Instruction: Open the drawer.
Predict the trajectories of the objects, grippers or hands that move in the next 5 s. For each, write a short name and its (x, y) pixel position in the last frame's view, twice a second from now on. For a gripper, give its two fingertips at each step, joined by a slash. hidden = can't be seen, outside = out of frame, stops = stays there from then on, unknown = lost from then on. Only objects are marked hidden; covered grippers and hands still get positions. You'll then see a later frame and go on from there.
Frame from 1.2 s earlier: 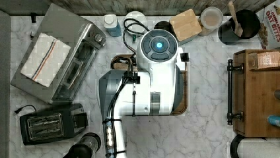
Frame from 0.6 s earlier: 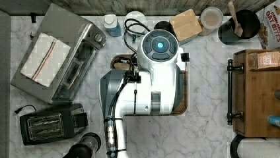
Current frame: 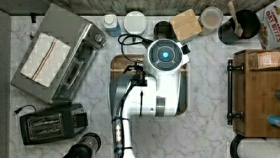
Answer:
wooden drawer with black handle: (264, 93) (264, 93) (264, 93) (264, 93) (264, 93) (264, 93) (264, 93) (264, 93) (264, 93) (261, 93) (258, 93)
gripper: (166, 74)/(144, 67) (184, 77)/(162, 74) (216, 80)/(195, 75) (235, 85)/(214, 80) (239, 84)/(218, 82) (244, 86)/(223, 85) (248, 86)/(227, 84) (243, 88)/(223, 84) (241, 89)/(222, 86) (234, 94)/(215, 91) (229, 95)/(212, 94)

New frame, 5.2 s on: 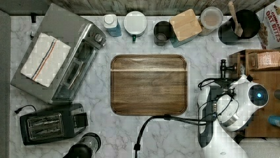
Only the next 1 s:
wooden drawer with black handle: (257, 93) (243, 93) (221, 92)
gripper: (225, 95)/(208, 95) (214, 94)/(196, 92) (190, 93)/(173, 89)

